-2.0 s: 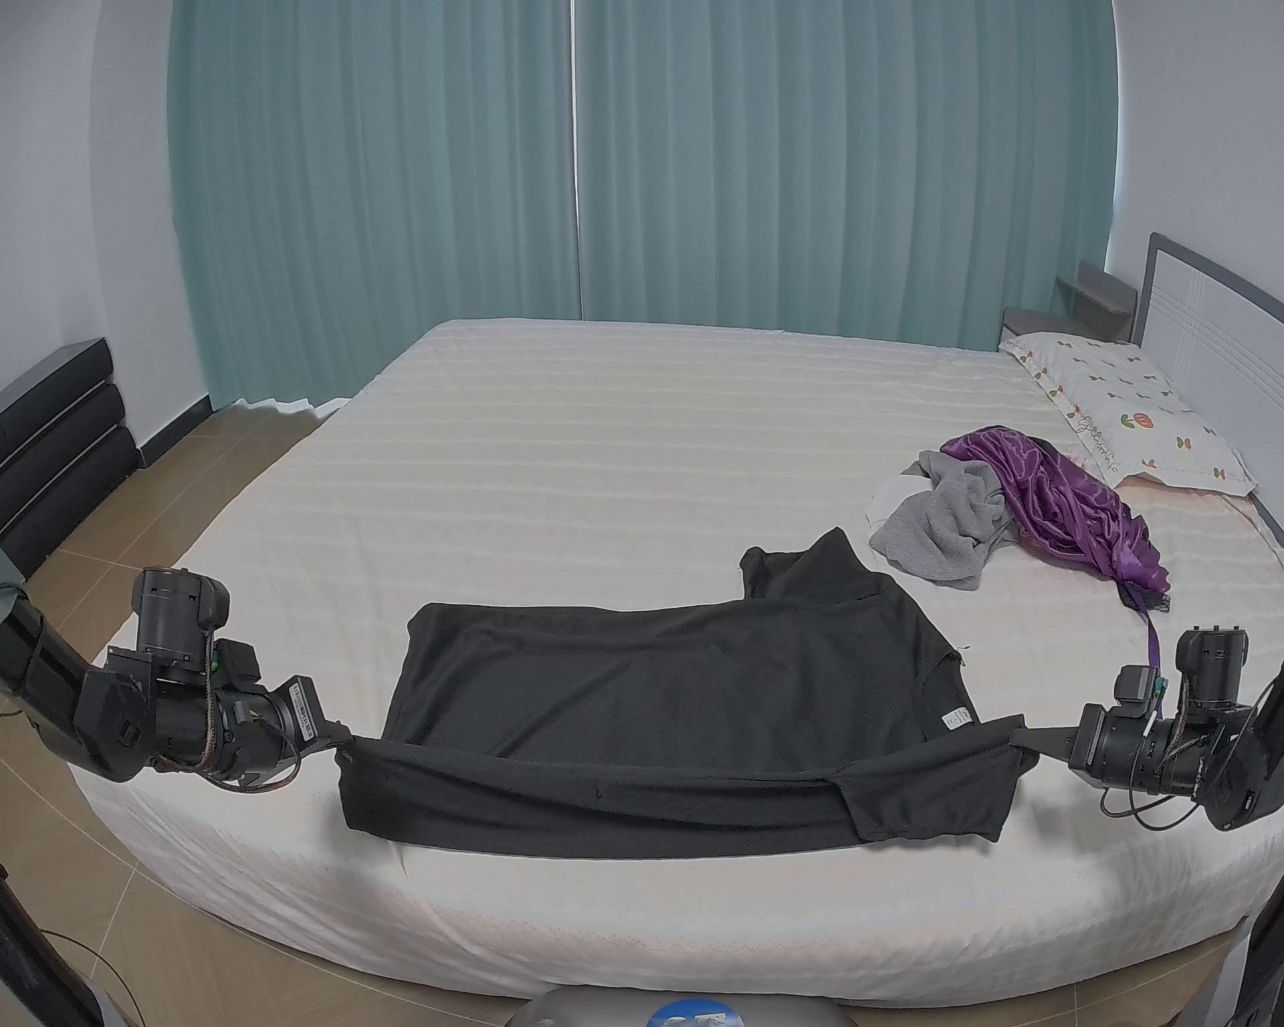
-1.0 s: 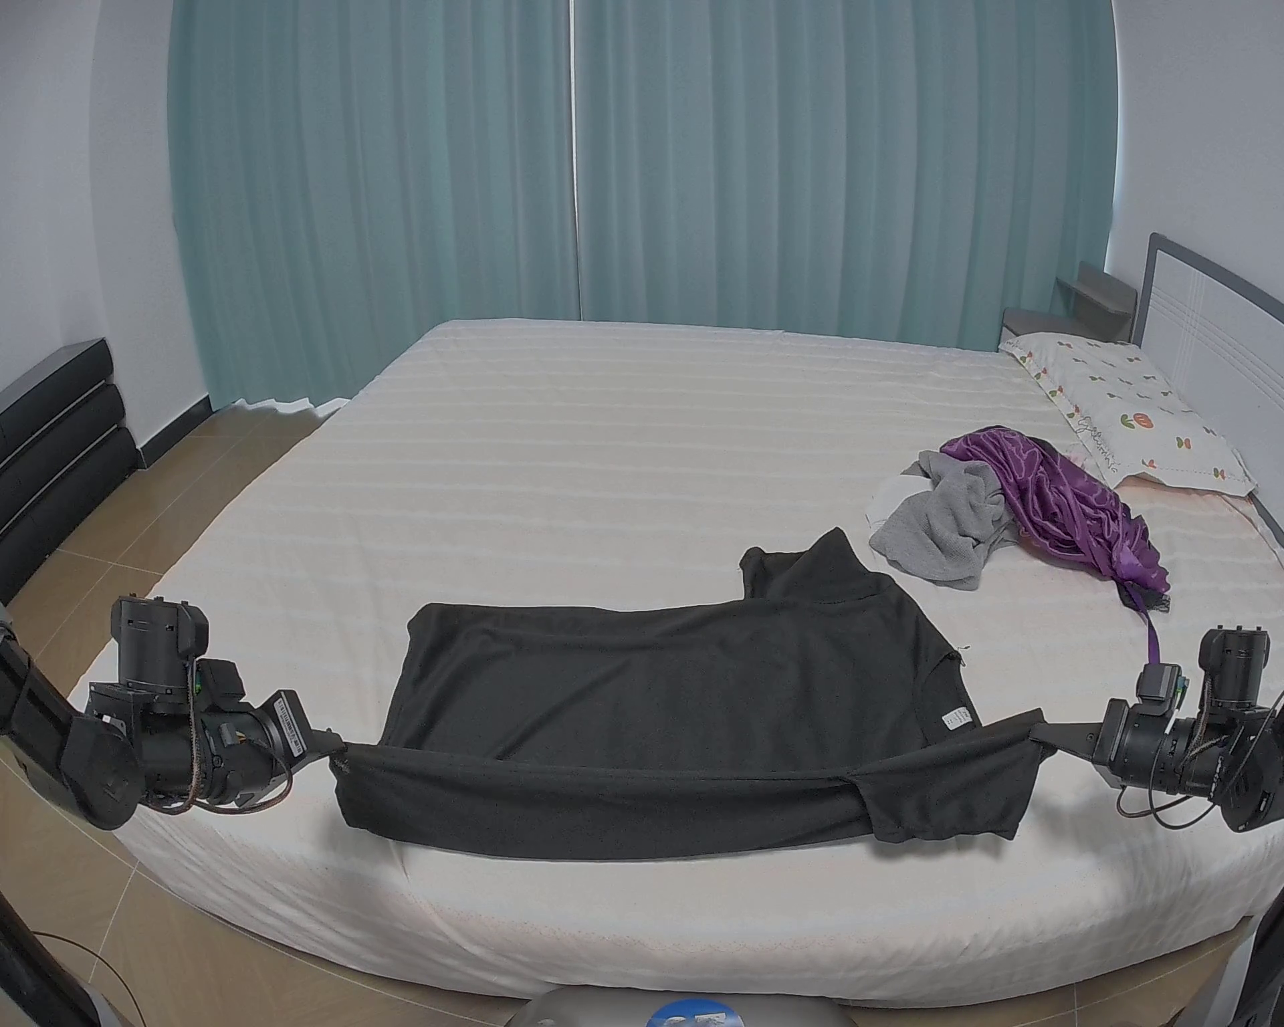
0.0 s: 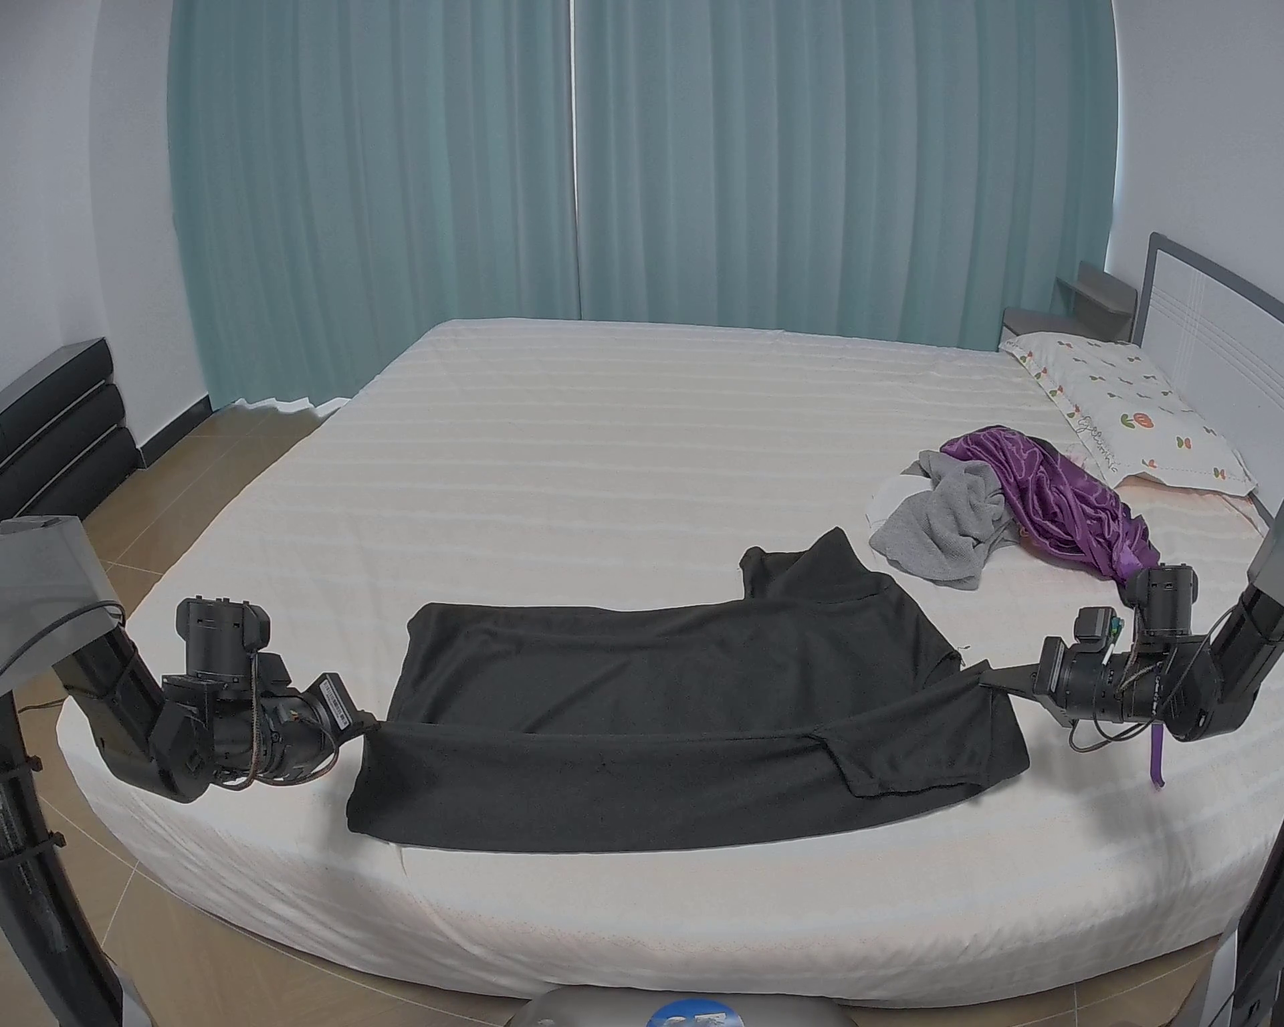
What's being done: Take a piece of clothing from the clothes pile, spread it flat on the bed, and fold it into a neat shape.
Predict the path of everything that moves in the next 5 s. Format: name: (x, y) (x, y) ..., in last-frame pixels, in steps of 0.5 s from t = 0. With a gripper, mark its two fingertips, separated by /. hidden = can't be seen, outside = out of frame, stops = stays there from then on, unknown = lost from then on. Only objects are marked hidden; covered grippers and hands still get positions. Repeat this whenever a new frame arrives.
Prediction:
black shirt: (690, 712) (689, 712) (688, 712) (688, 712) (688, 712) (688, 712) (688, 691) (688, 680) stops
robot's left gripper: (368, 722)/(372, 719) (379, 727)/(382, 724) (377, 735)/(397, 719) (334, 738)/(387, 683) (341, 797)/(384, 719) (375, 859)/(429, 788) (377, 863)/(432, 793) (379, 858)/(431, 784) (383, 852)/(437, 778) (385, 827)/(437, 754) (400, 789)/(403, 785)
robot's right gripper: (985, 680)/(987, 682) (959, 684)/(962, 686) (936, 696)/(951, 706) (940, 678)/(981, 718) (960, 697)/(998, 749) (941, 743)/(979, 798) (937, 751)/(976, 806) (931, 757)/(971, 811) (927, 764)/(968, 817) (925, 765)/(967, 819) (918, 770)/(959, 825)

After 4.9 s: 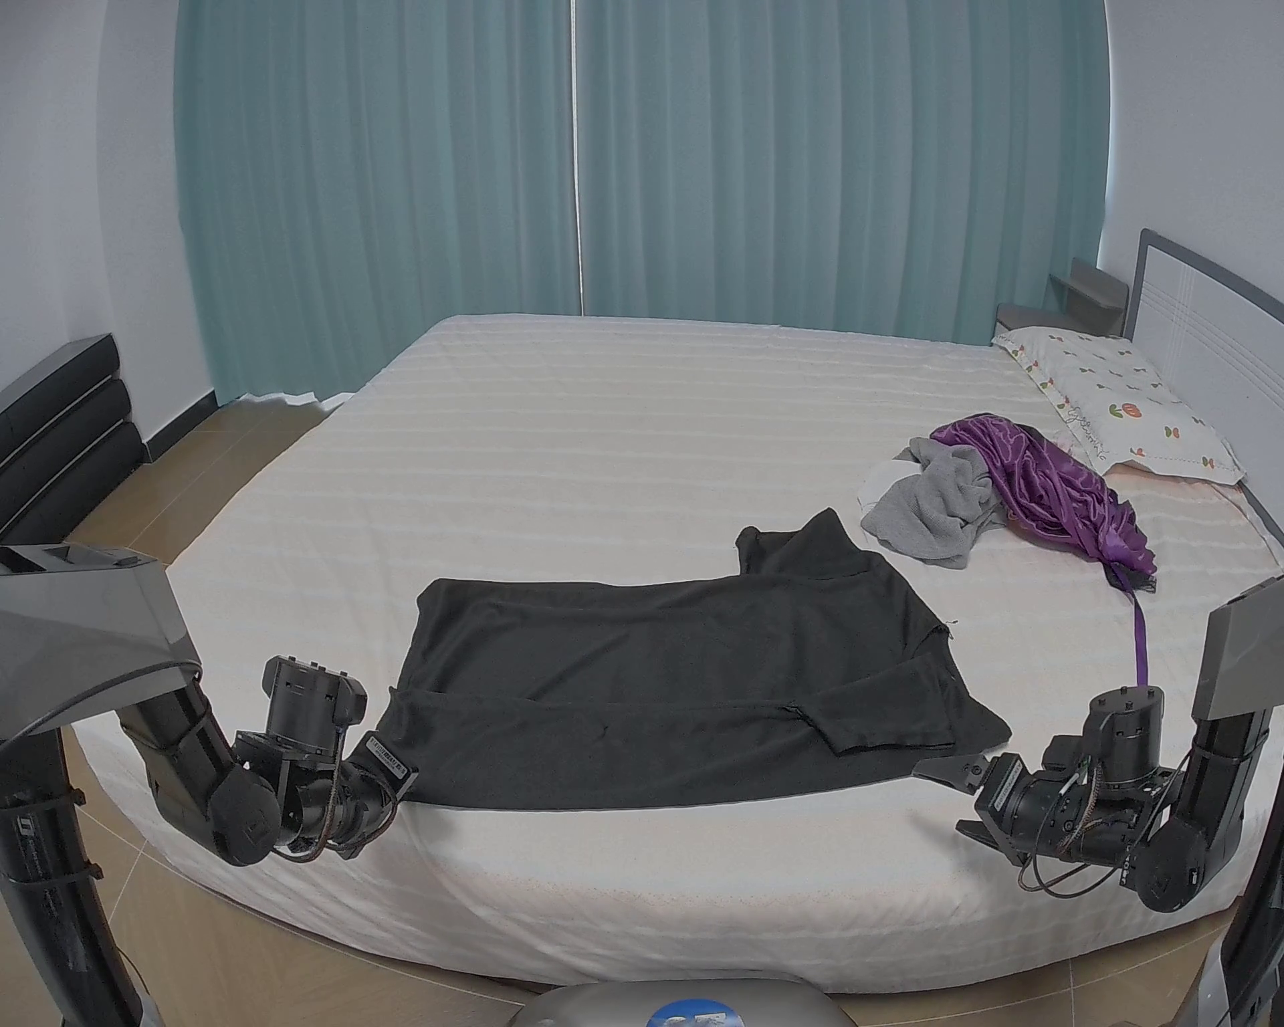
robot's left gripper: (399, 794)/(408, 781) (397, 787)/(400, 783) (397, 786)/(400, 783) (396, 787)/(399, 783) (387, 767)/(390, 762) (356, 750)/(358, 746) (361, 783)/(384, 749) (364, 807)/(417, 739) (369, 795)/(424, 733) (387, 766)/(390, 762) (338, 753)/(342, 749)
robot's right gripper: (920, 770)/(962, 824) (908, 757)/(951, 815) (894, 715)/(938, 774) (917, 732)/(921, 738) (931, 743)/(934, 747) (938, 772)/(941, 776) (941, 782)/(944, 785) (941, 782)/(944, 785) (943, 776)/(946, 779) (944, 777)/(947, 780) (943, 788)/(946, 791)

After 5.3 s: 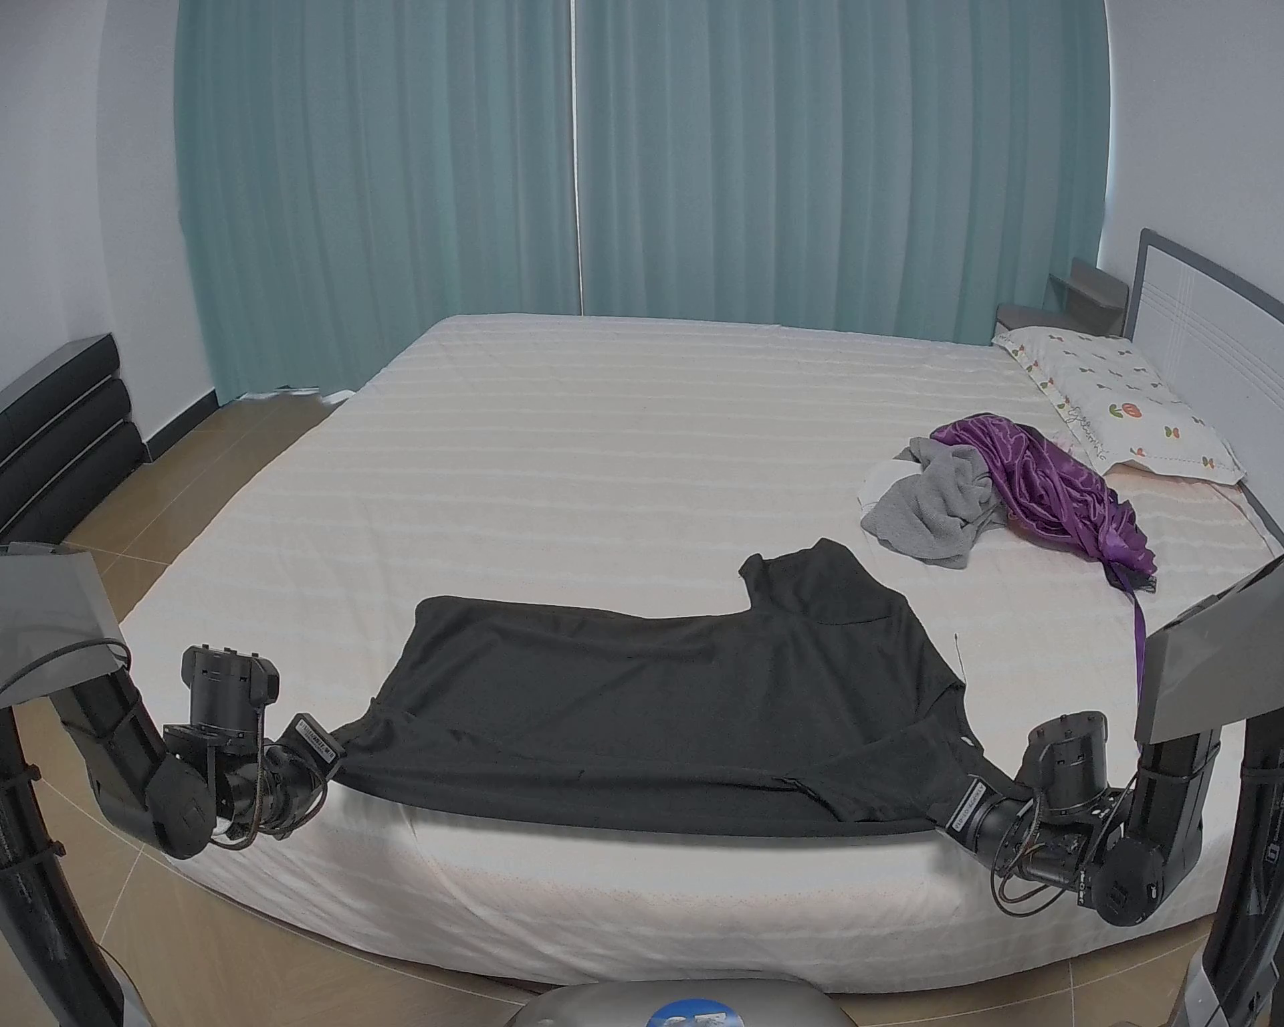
black shirt: (688, 706) (684, 726) (683, 728) (682, 729) (682, 730) (682, 730) (682, 730) (681, 729) (692, 731) (697, 738) (691, 748)
robot's left gripper: (330, 767)/(333, 763) (331, 800)/(339, 790) (316, 827)/(366, 762) (304, 811)/(348, 741) (303, 803)/(347, 732) (303, 802)/(347, 731) (302, 799)/(346, 729) (299, 793)/(343, 721) (300, 794)/(343, 722) (306, 793)/(352, 722) (310, 785)/(356, 714)
robot's right gripper: (937, 811)/(941, 813) (920, 828)/(937, 839) (931, 808)/(992, 843) (984, 760)/(1033, 806) (982, 754)/(1025, 800) (1011, 804)/(1014, 806) (1012, 805)/(1026, 814) (1007, 748)/(1054, 788) (1013, 724)/(1059, 767) stops

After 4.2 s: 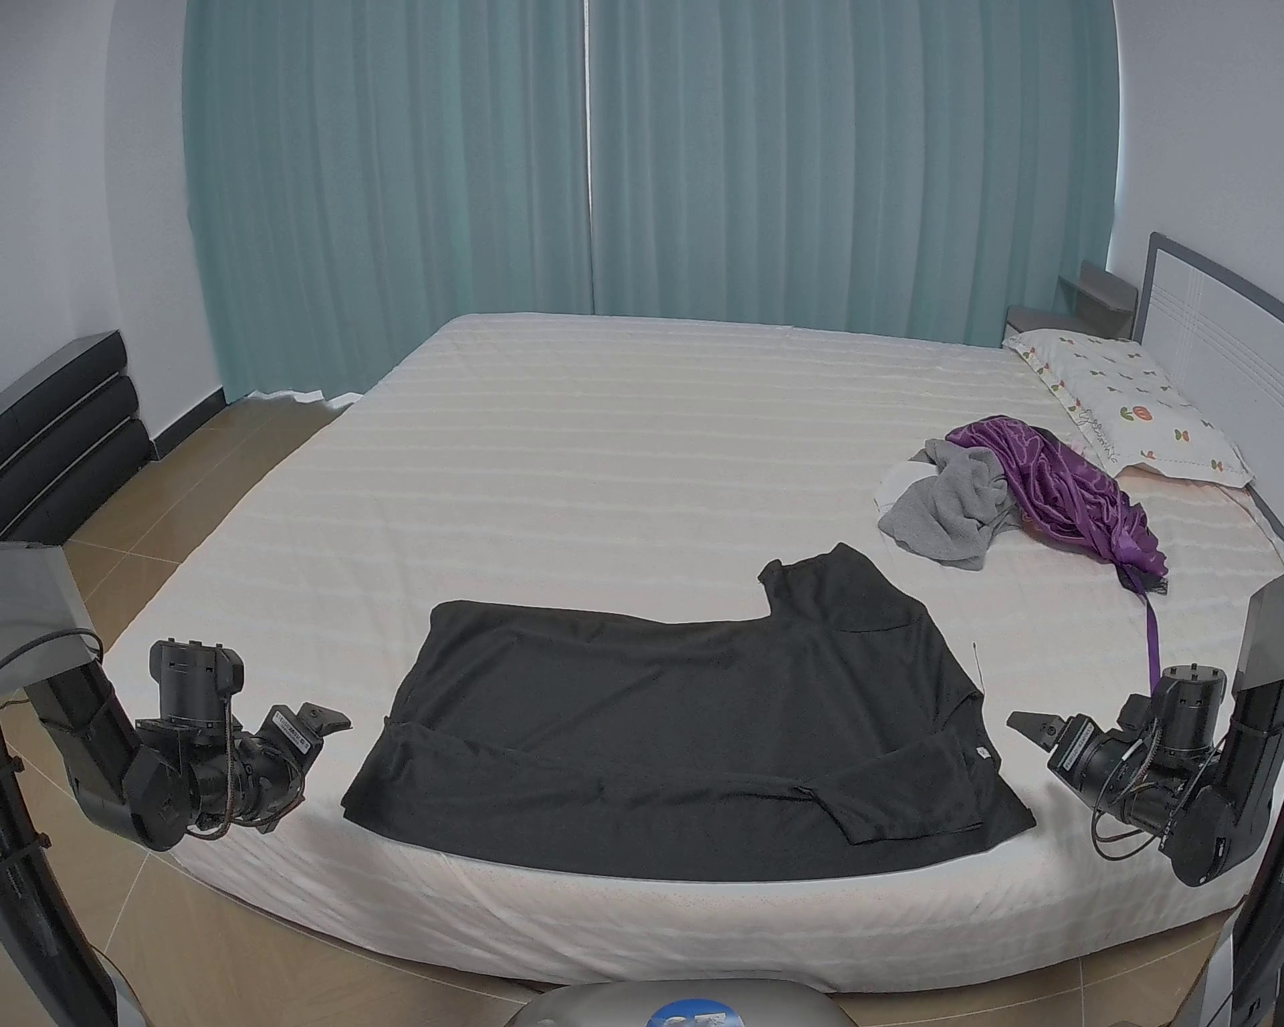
black shirt: (700, 732) (694, 742) (689, 752) (675, 761) (668, 764) (668, 764) (668, 764) (668, 764) (668, 766) (667, 776) (666, 790)
robot's left gripper: (299, 792)/(344, 721) (308, 786)/(355, 715) (314, 787)/(360, 714) (313, 781)/(359, 708) (312, 780)/(357, 707) (312, 749)/(356, 673) (357, 624)/(403, 555) (381, 621)/(428, 566) (371, 629)/(415, 569) (367, 635)/(413, 577) (377, 653)/(425, 598)
robot's right gripper: (1013, 721)/(1059, 764) (1013, 719)/(1058, 763) (1011, 721)/(1056, 765) (1009, 724)/(1054, 768) (1007, 728)/(1052, 771) (1005, 728)/(1049, 773) (996, 728)/(1039, 774) (983, 735)/(1026, 781) (979, 740)/(1021, 787) stops

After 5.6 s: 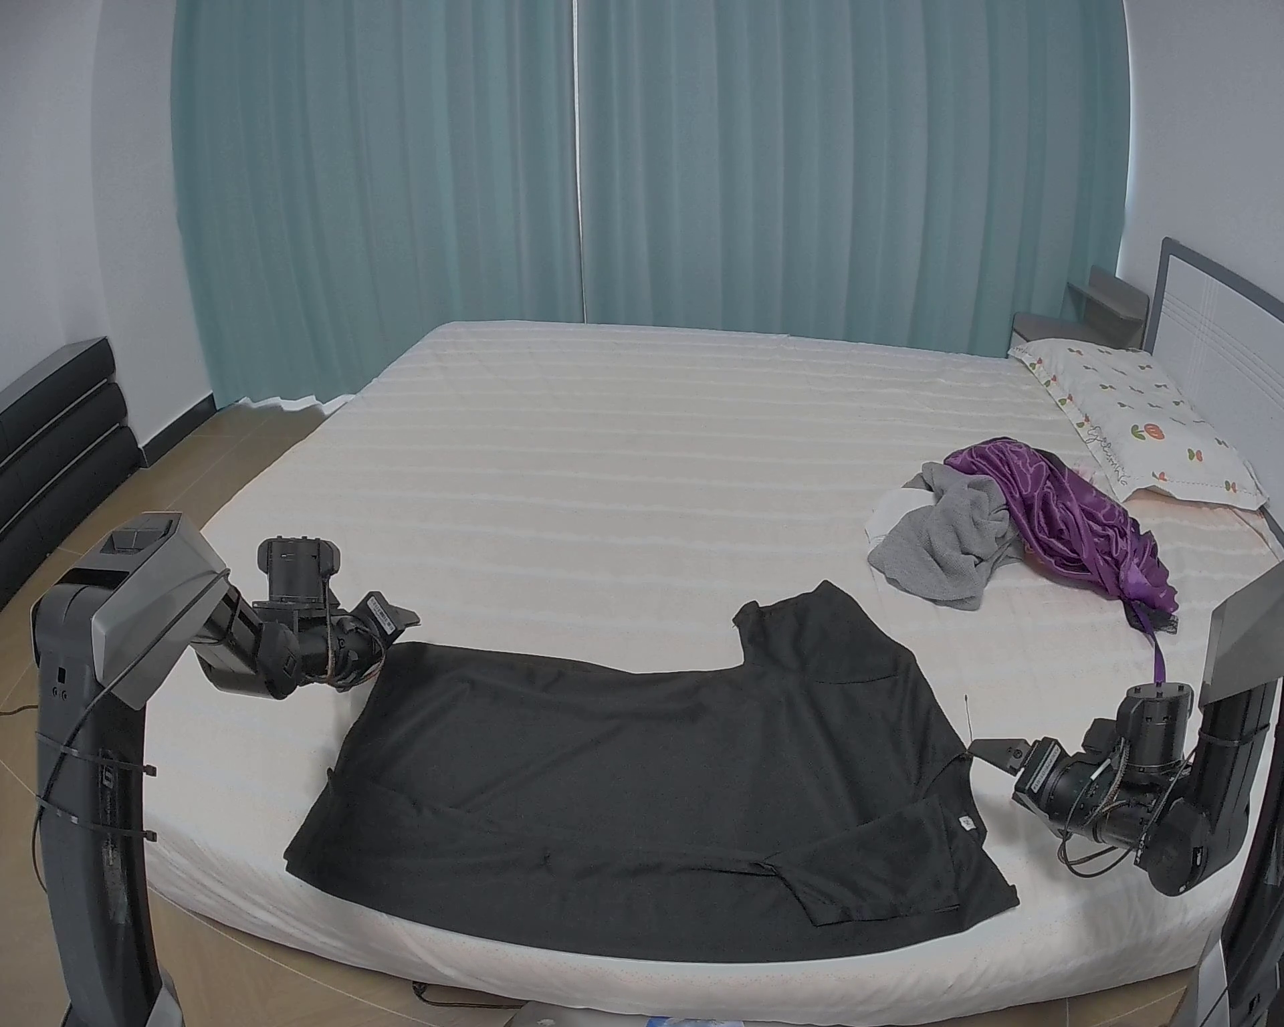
robot's left gripper: (383, 650)/(414, 619) (381, 633)/(384, 630) (377, 630)/(379, 627) (377, 633)/(380, 630) (376, 636)/(379, 633) (376, 638)/(378, 635) (376, 638)/(378, 635) (372, 634)/(374, 631) (360, 618)/(363, 615) (349, 605)/(351, 602) (349, 619)/(352, 616)
robot's right gripper: (973, 748)/(1016, 795) (973, 748)/(1016, 795) (974, 745)/(1017, 791) (949, 701)/(992, 747) (883, 611)/(936, 652) (843, 613)/(903, 641) (874, 635)/(879, 637) (889, 620)/(892, 622) (905, 594)/(908, 596) (914, 585)/(917, 588) (917, 613)/(920, 615)

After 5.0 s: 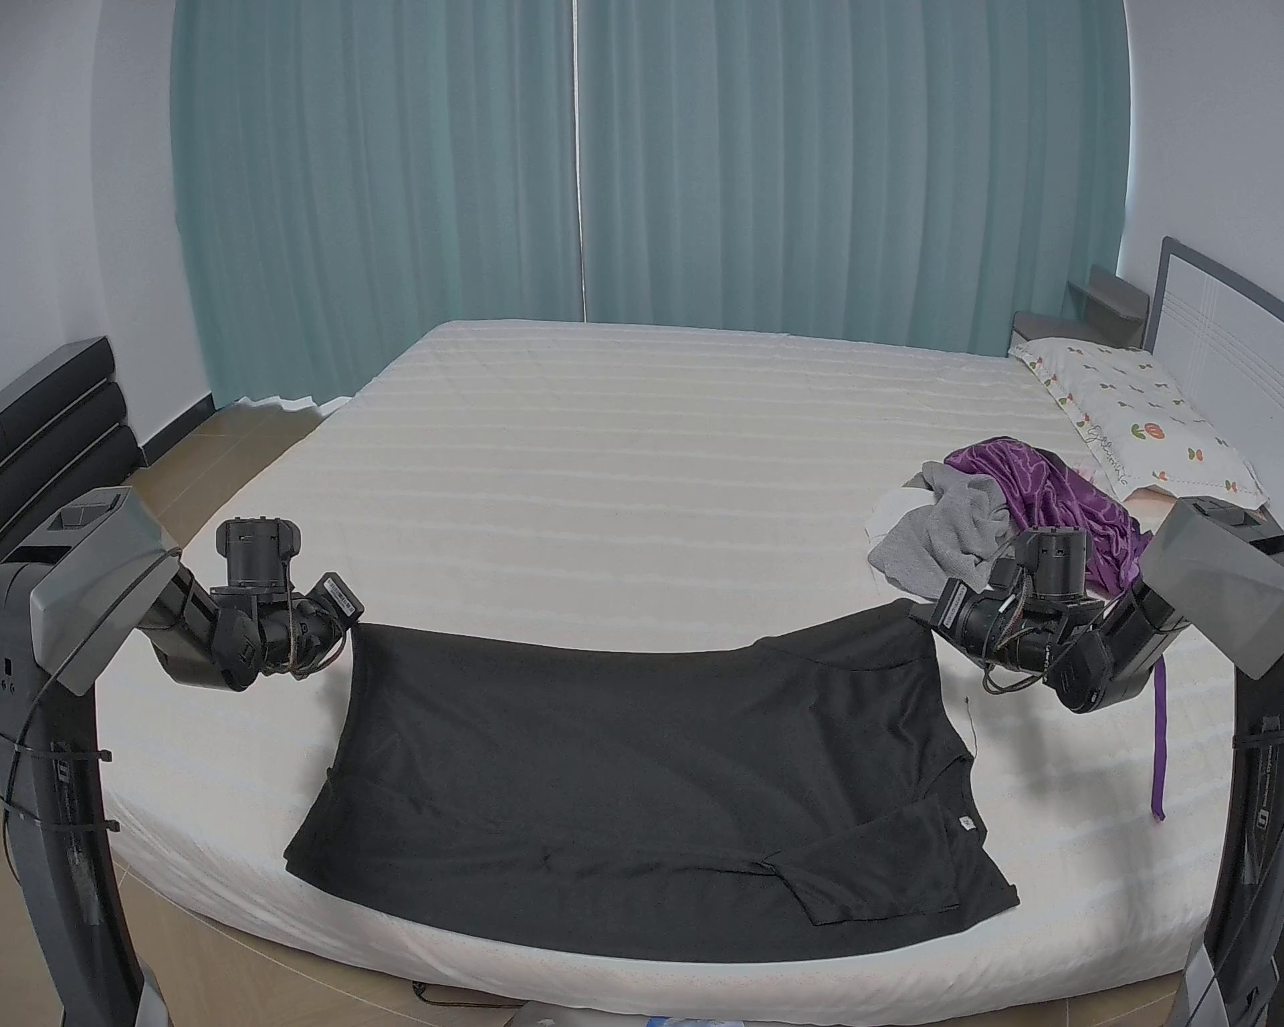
black shirt: (658, 786) (658, 803) (658, 819) (658, 833) stops
robot's left gripper: (349, 619)/(352, 616) (338, 644)/(341, 641) (327, 691)/(330, 688) (320, 735)/(324, 732) (325, 773)/(328, 771) (296, 786)/(355, 740) (295, 699)/(341, 636) (324, 696)/(357, 625) (328, 703)/(364, 636) (334, 715)/(379, 655) (351, 719)/(380, 687)
robot's right gripper: (917, 613)/(920, 615) (935, 643)/(938, 645) (951, 697)/(953, 699) (966, 750)/(968, 751) (961, 780)/(964, 781) (939, 720)/(980, 755) (950, 650)/(977, 710) (959, 660)/(979, 726) (957, 672)/(978, 738) stops

